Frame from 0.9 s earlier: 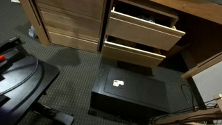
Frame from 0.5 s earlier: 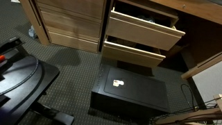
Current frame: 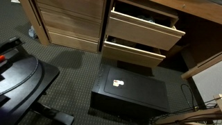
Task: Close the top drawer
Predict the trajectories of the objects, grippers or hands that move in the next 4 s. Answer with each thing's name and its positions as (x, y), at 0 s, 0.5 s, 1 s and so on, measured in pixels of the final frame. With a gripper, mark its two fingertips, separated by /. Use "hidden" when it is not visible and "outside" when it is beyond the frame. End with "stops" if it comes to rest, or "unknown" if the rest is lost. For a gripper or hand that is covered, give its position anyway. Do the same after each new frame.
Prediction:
black robot gripper: outside (89, 27)/(101, 24) (97, 30)/(110, 26) (106, 33)/(119, 29) (116, 39)/(130, 34) (122, 42)/(137, 39) (108, 28)/(119, 22) (109, 28)/(118, 21) (108, 24)/(118, 18)

